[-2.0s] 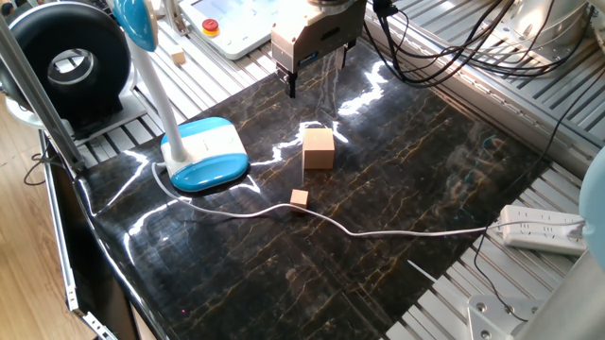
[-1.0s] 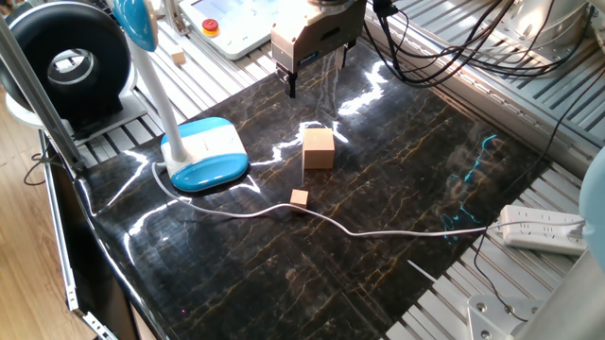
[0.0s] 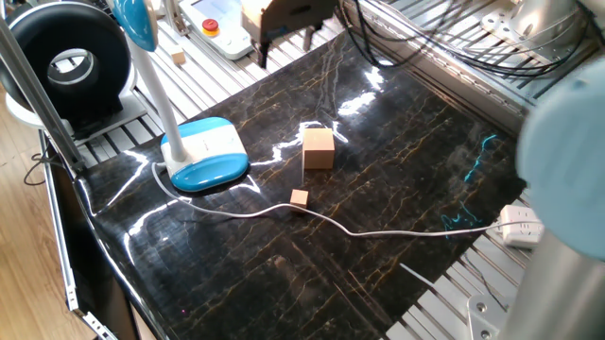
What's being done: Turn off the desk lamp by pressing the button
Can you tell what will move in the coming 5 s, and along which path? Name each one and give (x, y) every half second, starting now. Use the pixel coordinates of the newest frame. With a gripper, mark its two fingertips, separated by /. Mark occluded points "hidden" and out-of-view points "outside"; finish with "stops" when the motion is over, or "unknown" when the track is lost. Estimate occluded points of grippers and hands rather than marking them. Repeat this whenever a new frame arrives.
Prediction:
gripper: (282, 58)/(285, 57) (266, 55)/(269, 54) (257, 66)/(261, 65) (250, 80)/(254, 79) (246, 96)/(250, 95) (249, 106)/(252, 104) (263, 110)/(266, 108) (264, 112)/(267, 111) (260, 113)/(263, 111) (247, 102)/(251, 101) (232, 99)/(236, 97)

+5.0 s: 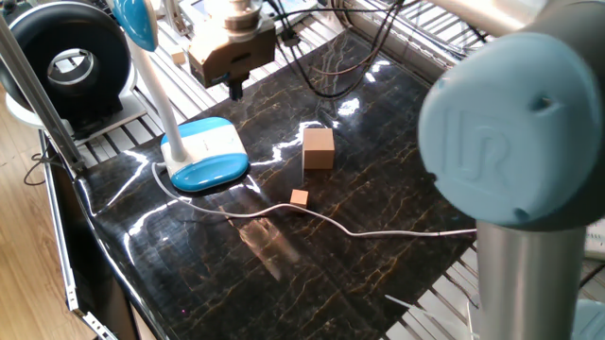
gripper: (234, 98)/(237, 97) (222, 106)/(225, 105) (221, 122)/(224, 120) (226, 131)/(230, 129) (227, 131)/(230, 130) (227, 133)/(230, 131) (226, 135)/(229, 134) stops

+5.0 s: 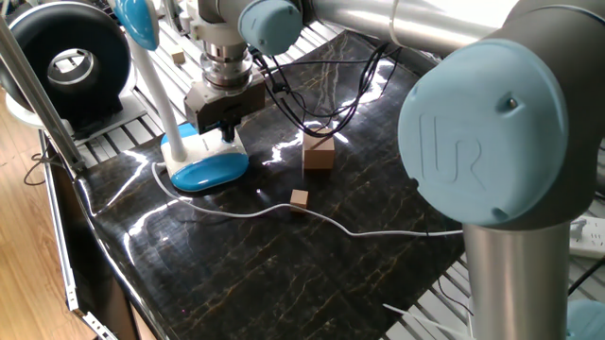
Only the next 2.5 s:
gripper: (227, 138)/(230, 137) (226, 131)/(229, 130) (223, 115)/(227, 114) (223, 85)/(226, 83) (238, 53)/(241, 52) (247, 39)/(250, 38)

